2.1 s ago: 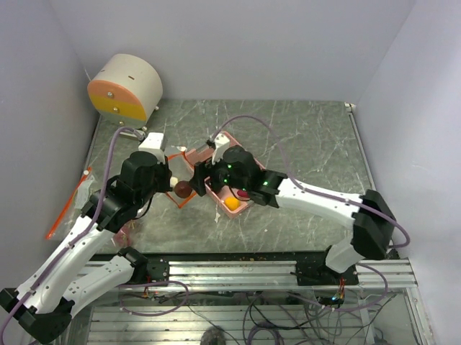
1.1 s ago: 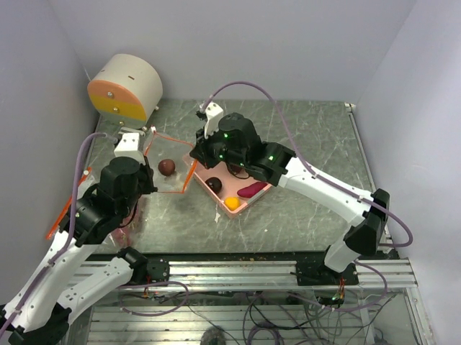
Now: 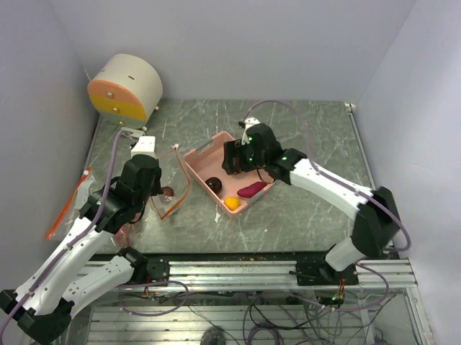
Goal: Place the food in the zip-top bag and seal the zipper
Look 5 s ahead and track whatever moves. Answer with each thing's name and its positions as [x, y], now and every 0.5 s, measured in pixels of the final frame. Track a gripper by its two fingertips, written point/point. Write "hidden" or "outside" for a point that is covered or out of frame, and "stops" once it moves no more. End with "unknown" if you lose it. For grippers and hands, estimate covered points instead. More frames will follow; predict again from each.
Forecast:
clear zip-top bag with orange zipper: [164, 185] [164, 184] [164, 184] [161, 184] [163, 185] [169, 187] [170, 189] [172, 190] stops
round brown fruit: [166, 193] [165, 193] [166, 193] [164, 194] [166, 193] [173, 194] [163, 205] stops
dark round plum: [213, 185] [214, 185] [217, 186] [208, 160] [181, 174] [176, 173] hidden hidden hidden hidden hidden
white garlic bulb: [166, 198] [165, 198] [165, 198] [164, 199] [166, 199] [174, 199] [169, 213] stops
robot's left gripper: [154, 176]/[154, 176] [155, 176]/[155, 176] [155, 177]/[155, 177] [157, 177]/[157, 177] [159, 177]/[159, 177] [165, 177]/[165, 177] [165, 177]/[165, 177] [169, 184]/[169, 184] stops
robot's right gripper: [223, 166]/[246, 159] [207, 179]/[228, 174] [207, 185]/[220, 181] [200, 160]/[212, 153] [171, 175]/[178, 167] [167, 174]/[173, 166] [175, 169]/[188, 163] [180, 169]/[200, 156] [210, 153]/[234, 148] [216, 165]/[239, 159] [224, 167]/[241, 163]

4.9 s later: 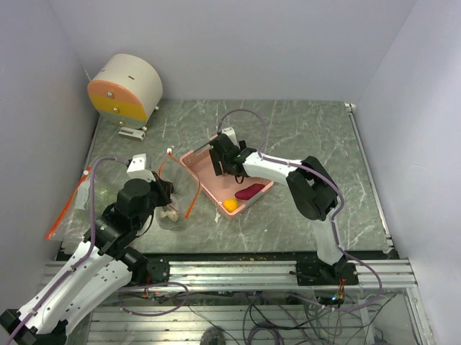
dark red apple: [235, 166] [226, 155] [189, 171] [179, 179] [178, 185] [176, 190] stops
purple sweet potato: [249, 191] [249, 191] [249, 191] [249, 191] [249, 191] [249, 191] [248, 192] [247, 190] [236, 187] [229, 182] [231, 181]
robot's right gripper: [222, 168]/[241, 163] [220, 160]/[237, 155] [185, 182]/[192, 168] [176, 181]/[188, 172] [179, 181]/[199, 167] [216, 174]/[241, 167] [233, 190]/[257, 186] [232, 186]/[254, 182] [221, 184]/[244, 177] [227, 187]/[250, 182] [215, 175]/[237, 173]

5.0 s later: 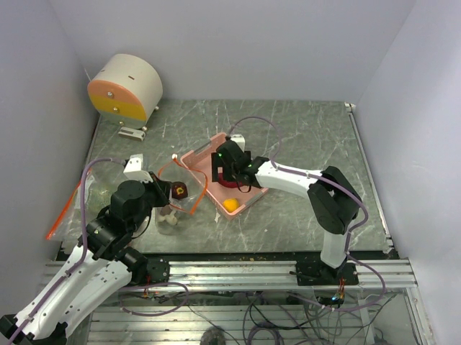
purple sweet potato: [230, 181] [233, 183] [235, 185] [215, 162] [185, 179] [185, 197] stops
yellow-orange fruit: [230, 205] [230, 205] [230, 205] [230, 205] [230, 205] [230, 205] [230, 205] [230, 207] [217, 203] [200, 197] [193, 194]
robot's right gripper: [215, 175]/[237, 174] [218, 182]/[239, 173] [225, 181]/[232, 178] [212, 163]/[219, 158] [177, 188]/[182, 182] [187, 175]/[206, 160] [222, 195]/[245, 187] [225, 211]/[239, 204] [222, 194]/[233, 188] [190, 193]/[197, 183] [183, 186]/[202, 171]

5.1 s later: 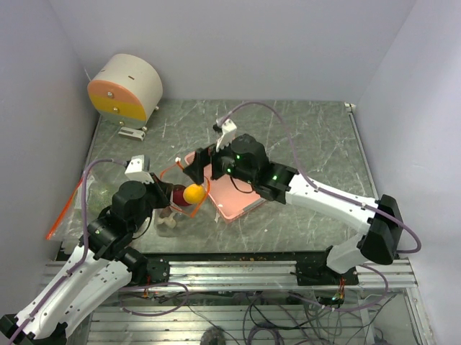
clear zip-top bag with orange zipper: [179, 198] [180, 199] [181, 195] [181, 191] [187, 188] [192, 194] [195, 197] [197, 200] [195, 202] [192, 203] [188, 203]
round brown fruit: [164, 211] [164, 211] hidden hidden hidden [187, 211] [189, 212] [191, 215] [191, 216] stops
dark round plum: hidden hidden hidden hidden hidden [167, 203] [169, 205] [172, 211] [171, 214] [167, 215] [166, 218]
dark red apple: [179, 193] [179, 193] hidden hidden [186, 182] [187, 190] [189, 193] [192, 196] [191, 198] [188, 199] [185, 202]
purple sweet potato: [184, 198] [185, 198] [188, 196] [192, 193] [198, 184] [206, 181] [211, 180] [213, 182] [212, 183] [206, 183] [204, 183]
yellow-orange fruit: [194, 194] [196, 194] [191, 198] [186, 202] [202, 195] [219, 191] [228, 189] [232, 190] [231, 189] [226, 186] [223, 185]
robot's left gripper: [172, 185]/[172, 185] [173, 185]/[173, 185] [174, 185]/[174, 185] [172, 183]/[186, 183] [137, 170]/[161, 181] [159, 178]/[178, 201] [169, 175]/[186, 200] [197, 174]/[206, 195] [209, 187]/[209, 187] [196, 184]/[196, 184] [187, 185]/[187, 185]
robot's right gripper: [184, 169]/[205, 157] [171, 162]/[193, 157] [175, 165]/[181, 163] [177, 154]/[178, 154] [174, 146]/[175, 146] [178, 162]/[178, 162] [186, 170]/[186, 168] [188, 177]/[188, 175] [190, 178]/[190, 177] [209, 170]/[215, 148] [229, 172]/[239, 162]

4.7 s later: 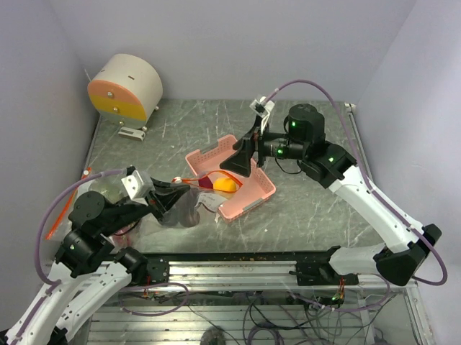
clear zip-top bag with orange zipper: [190, 203] [187, 204] [186, 204] [188, 205] [189, 204] [188, 202] [189, 199] [193, 196] [191, 199] [185, 207] [191, 213]
round brown fruit: [189, 218] [186, 218] [186, 220] [190, 225] [194, 228] [198, 227] [200, 222] [203, 214] [202, 222] [188, 230] [193, 235]
dark round plum: [168, 218] [165, 218] [164, 220] [168, 226] [172, 229] [174, 225] [177, 221] [181, 218] [178, 224] [166, 236] [171, 238]
dark red apple: [187, 201] [184, 202] [182, 204] [182, 206] [186, 208] [188, 208] [189, 204] [189, 198] [188, 205] [176, 214] [184, 217]
purple sweet potato: [205, 183] [202, 183] [200, 184] [198, 186] [198, 190] [202, 193] [207, 196] [212, 197] [210, 196] [199, 214] [207, 221]
yellow-orange fruit: [225, 185] [222, 185] [219, 186] [216, 188] [214, 192] [212, 197] [210, 197] [206, 193] [206, 206] [197, 206] [205, 214]
robot's left gripper: [189, 185]/[189, 185] [187, 185]/[187, 185] [185, 183]/[185, 183] [182, 185]/[182, 185] [178, 184]/[178, 184] [169, 182]/[169, 182] [175, 177]/[175, 177] [172, 183]/[172, 183] [176, 182]/[176, 182] [179, 190]/[179, 190] [186, 196]/[186, 196]
robot's right gripper: [221, 164]/[232, 147] [231, 184]/[237, 174] [229, 193]/[233, 187] [228, 190]/[229, 182] [229, 182]/[229, 182] [238, 165]/[238, 164] [219, 176]/[219, 175] [228, 161]/[229, 160] [226, 175]/[233, 162] [224, 172]/[234, 153] [199, 187]/[197, 175]

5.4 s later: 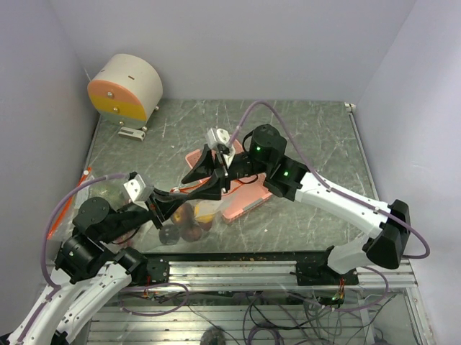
clear zip-top bag with orange zipper: [192, 211] [196, 215] [193, 211] [191, 215] [185, 215] [190, 214] [196, 209] [189, 214] [183, 213] [197, 215] [191, 212]
round brown fruit: [191, 232] [197, 240] [191, 232] [190, 241] [183, 239] [187, 237] [194, 230] [184, 238] [179, 234] [200, 238] [190, 232]
dark round plum: [169, 235] [174, 242] [169, 234] [168, 243] [161, 240] [165, 236] [172, 229] [163, 237] [158, 234] [179, 239] [169, 233]
dark red apple: [182, 215] [187, 222] [182, 214] [182, 223] [176, 221] [180, 218] [187, 211] [180, 219] [176, 215] [193, 219] [184, 214]
purple sweet potato: [205, 219] [210, 226] [205, 219] [205, 228] [198, 226] [202, 225] [209, 219] [201, 228] [195, 223] [214, 226] [205, 221]
yellow-orange fruit: [204, 213] [208, 218] [204, 213] [204, 220] [198, 218] [203, 216] [209, 211] [202, 218] [197, 214] [215, 216] [207, 212]
robot's right gripper: [185, 197]/[181, 183] [176, 193]/[174, 186] [175, 193]/[173, 188] [176, 191]/[176, 189] [182, 191]/[182, 189] [185, 191]/[184, 188] [186, 192]/[185, 190] [187, 185]/[187, 183] [188, 187]/[188, 185] [193, 188]/[192, 185] [194, 188]/[193, 185]

